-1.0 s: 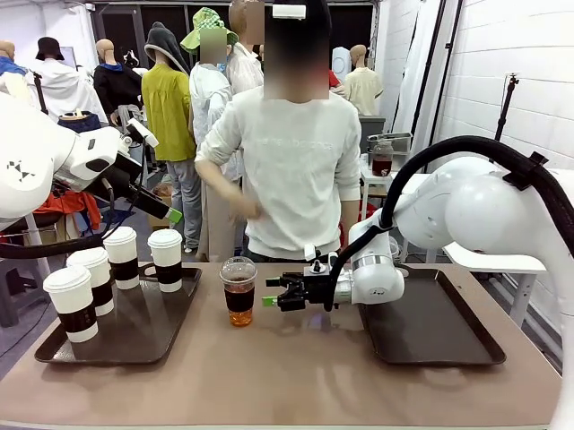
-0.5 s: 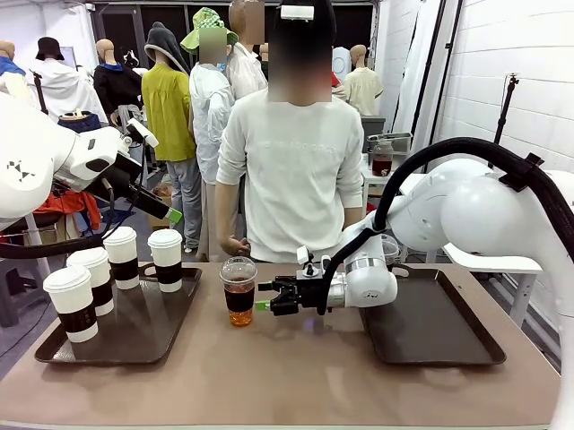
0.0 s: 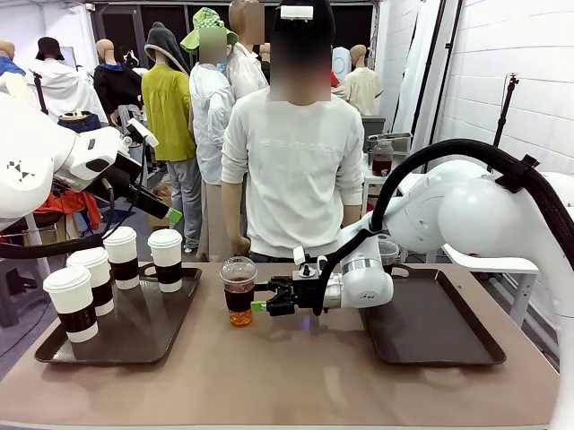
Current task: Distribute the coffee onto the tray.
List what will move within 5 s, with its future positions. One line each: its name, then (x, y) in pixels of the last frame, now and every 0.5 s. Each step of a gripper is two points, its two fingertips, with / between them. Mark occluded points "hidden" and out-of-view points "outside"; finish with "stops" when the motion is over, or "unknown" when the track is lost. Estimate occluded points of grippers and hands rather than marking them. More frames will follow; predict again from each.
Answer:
clear plastic cup of iced coffee: (239, 291) (238, 291) (238, 291) (238, 291) (237, 290) (235, 289) (259, 279) (288, 265) (317, 252) (348, 257) (373, 262)
robot's right gripper: (254, 289)/(251, 306) (247, 289)/(244, 305) (244, 289)/(241, 306) (237, 289)/(233, 305) (233, 290)/(228, 305) (230, 291)/(227, 301) (239, 277)/(236, 287) (276, 255)/(277, 264) (307, 255)/(309, 264) (335, 262)/(336, 272) (364, 263)/(365, 273)

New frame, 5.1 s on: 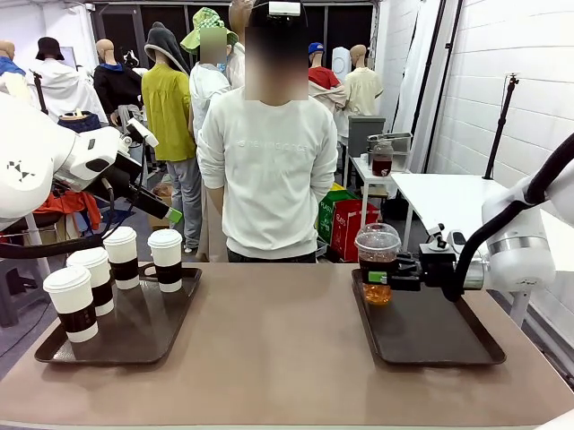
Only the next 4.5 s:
clear plastic cup of iced coffee: (378, 263) (384, 274) (391, 285) (394, 293) (394, 298) (395, 298) stops
robot's right gripper: (367, 266)/(368, 276) (375, 281)/(376, 293) (382, 284)/(385, 296) (384, 294)/(387, 307) (384, 299)/(387, 312) (384, 299)/(387, 313) (389, 297)/(394, 315) (397, 294)/(401, 310) (404, 298)/(410, 314) (408, 297)/(413, 312)

